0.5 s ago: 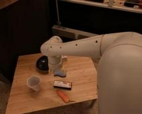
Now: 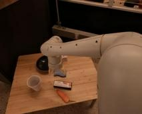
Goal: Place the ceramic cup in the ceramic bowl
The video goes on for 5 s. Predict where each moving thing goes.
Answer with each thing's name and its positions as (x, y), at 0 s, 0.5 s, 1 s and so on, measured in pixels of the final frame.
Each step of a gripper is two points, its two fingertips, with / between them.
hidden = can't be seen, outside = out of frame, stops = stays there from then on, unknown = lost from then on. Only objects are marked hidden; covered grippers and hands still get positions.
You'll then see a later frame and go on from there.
robot's right gripper: (50, 74)/(64, 72) (50, 74)/(64, 72) (50, 74)/(64, 72) (50, 74)/(64, 72) (49, 73)/(63, 72) (44, 75)/(58, 73) (40, 76)/(53, 74) (38, 76)/(52, 75) (37, 79)/(51, 77) (35, 81)/(49, 79) (34, 83)/(47, 80)

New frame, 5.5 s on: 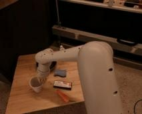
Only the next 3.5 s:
white cup: (36, 84) (39, 82) (47, 74) (49, 63) (50, 54) (51, 55) (49, 57) (47, 59)
robot's right gripper: (38, 83)/(43, 82) (41, 82)/(42, 82) (50, 74)/(51, 74) (53, 64)/(54, 64) (54, 55)/(55, 55) (54, 55)/(55, 55) (49, 56)/(57, 57) (45, 58)/(58, 58)

